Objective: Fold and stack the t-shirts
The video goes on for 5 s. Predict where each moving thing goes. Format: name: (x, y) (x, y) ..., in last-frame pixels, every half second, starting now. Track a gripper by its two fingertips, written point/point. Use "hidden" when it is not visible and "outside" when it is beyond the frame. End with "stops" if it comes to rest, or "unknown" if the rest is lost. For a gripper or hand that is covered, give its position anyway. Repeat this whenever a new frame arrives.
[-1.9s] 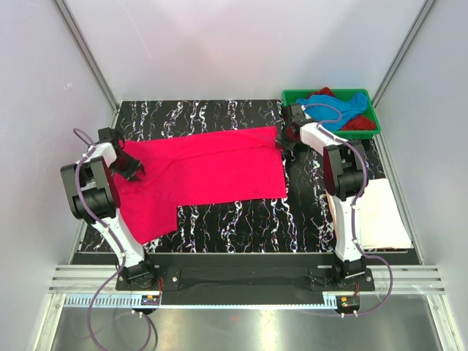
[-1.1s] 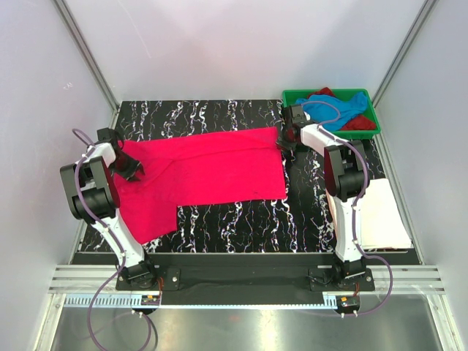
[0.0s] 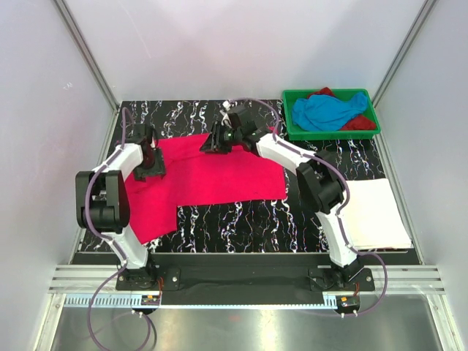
robot's left gripper: (145, 180)/(160, 177) (146, 177)/(150, 177) (140, 162)/(140, 162) (131, 151)/(140, 151) (143, 166)/(152, 165) (147, 165)/(155, 164) (152, 166)/(152, 166) (153, 169)/(153, 169) (169, 184)/(169, 184) (135, 173)/(146, 165) (114, 192)/(129, 178)
robot's right gripper: (201, 150)/(206, 152) (192, 165)/(195, 166) (193, 168)/(195, 169) (199, 177)/(202, 178) (204, 183)/(207, 184) (208, 181)/(211, 182) (209, 179)/(212, 180) (210, 179)/(212, 180) (210, 179)/(212, 180) (194, 167)/(197, 168) (168, 182)/(173, 184)

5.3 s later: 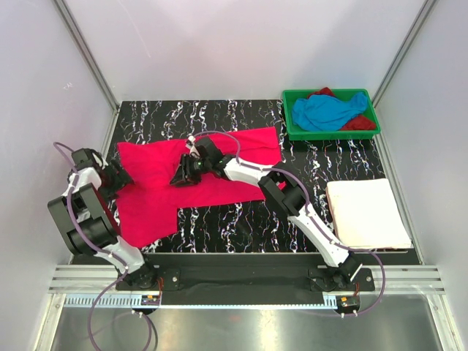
robot's left gripper: (118, 195)/(133, 183) (122, 189)/(135, 179) (126, 186)/(134, 179) (128, 181)/(128, 181) (125, 185)/(127, 183) (115, 183)/(127, 170) (109, 161)/(120, 152) (118, 146)/(120, 144) (120, 140)/(121, 138) (118, 141)/(122, 136) (119, 141)/(123, 134)
robot's right gripper: (171, 184)/(176, 186) (173, 186)/(178, 187) (173, 185)/(177, 186) (173, 185)/(173, 185) (176, 182)/(176, 182) (177, 180)/(180, 182) (204, 165)/(208, 166) (233, 144)/(237, 145) (252, 128)/(257, 128) (262, 127)/(270, 127) (268, 127)/(277, 126)

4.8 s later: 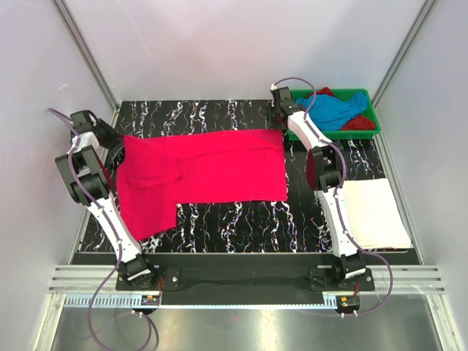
robot's left gripper: (119, 141)/(122, 136) (121, 141)/(126, 134) (124, 138)/(124, 138) (122, 140)/(122, 140) (119, 144)/(119, 144) (116, 147)/(116, 147) (117, 146)/(117, 146) (116, 143)/(116, 143) (111, 152)/(120, 141) (102, 173)/(112, 158) (124, 188)/(134, 173)
robot's right gripper: (267, 128)/(276, 128) (268, 120)/(278, 119) (269, 123)/(279, 122) (269, 124)/(278, 124) (268, 127)/(277, 126) (267, 131)/(276, 131) (271, 127)/(272, 127) (275, 123)/(275, 123) (267, 118)/(278, 117) (235, 117)/(248, 117) (190, 156)/(198, 156)

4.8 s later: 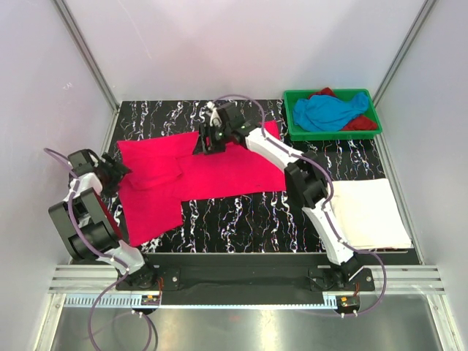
bright red t-shirt: (194, 172) (194, 172) (194, 172) (194, 172) (194, 171) (194, 170) (193, 165) stops
robot's left gripper: (120, 186)/(130, 171) (131, 188)/(141, 174) (137, 185)/(142, 178) (130, 188)/(133, 182) (138, 178)/(152, 167) (142, 175)/(158, 169) (141, 161)/(156, 154) (139, 153)/(155, 145) (121, 193)/(132, 183) (117, 208)/(128, 200) (123, 212)/(130, 207)
robot's right gripper: (194, 154)/(205, 153) (188, 156)/(194, 157) (189, 167)/(194, 168) (189, 169)/(194, 170) (205, 169)/(219, 169) (230, 158)/(250, 153) (240, 147)/(259, 142) (242, 137)/(261, 133) (244, 135)/(264, 136) (250, 177)/(265, 178) (246, 177)/(258, 178)

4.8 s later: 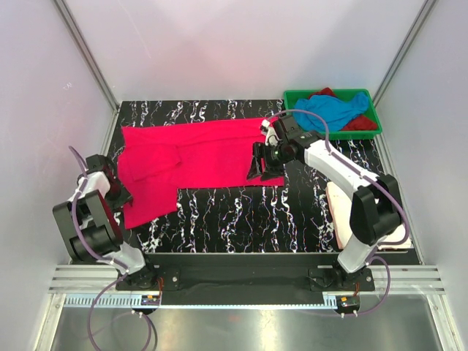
bright red t-shirt: (192, 162) (192, 162) (192, 163) (191, 164) (190, 165) (189, 167) (192, 164) (196, 158) (198, 153) (199, 151) (201, 149)
robot's left gripper: (123, 210)/(129, 205) (123, 212)/(130, 207) (128, 210)/(128, 210) (126, 209)/(126, 209) (125, 211)/(125, 211) (124, 212)/(124, 212) (124, 205)/(124, 205) (125, 171)/(125, 171) (124, 150)/(124, 150) (124, 140)/(124, 140) (128, 142)/(128, 142)
robot's right gripper: (248, 179)/(261, 179) (246, 182)/(257, 183) (268, 176)/(275, 179) (276, 183)/(289, 189) (280, 185)/(289, 189) (282, 186)/(282, 186) (285, 184)/(285, 184) (282, 163)/(282, 163) (281, 151)/(281, 151) (278, 142)/(278, 142) (280, 143)/(280, 143)

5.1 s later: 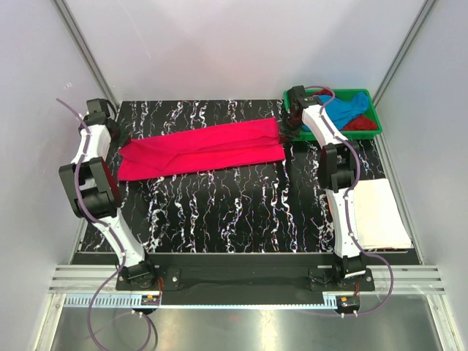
bright red t-shirt: (201, 149) (201, 148) (201, 148) (201, 148) (201, 150) (203, 155) (206, 163) (206, 165) (211, 161) stops
robot's left gripper: (128, 142)/(128, 142) (129, 145)/(129, 145) (125, 143)/(132, 134) (132, 159)/(135, 156) (138, 172)/(140, 170) (131, 172)/(134, 169) (141, 161)/(156, 151) (159, 169)/(172, 159) (165, 153)/(177, 150) (153, 146)/(173, 140) (169, 151)/(183, 140)
robot's right gripper: (281, 142)/(281, 142) (278, 136)/(278, 136) (277, 138)/(283, 140) (271, 141)/(274, 142) (273, 153)/(275, 153) (277, 171)/(278, 171) (262, 174)/(278, 175) (269, 180)/(286, 180) (265, 167)/(283, 167) (261, 165)/(278, 163) (266, 179)/(284, 175)

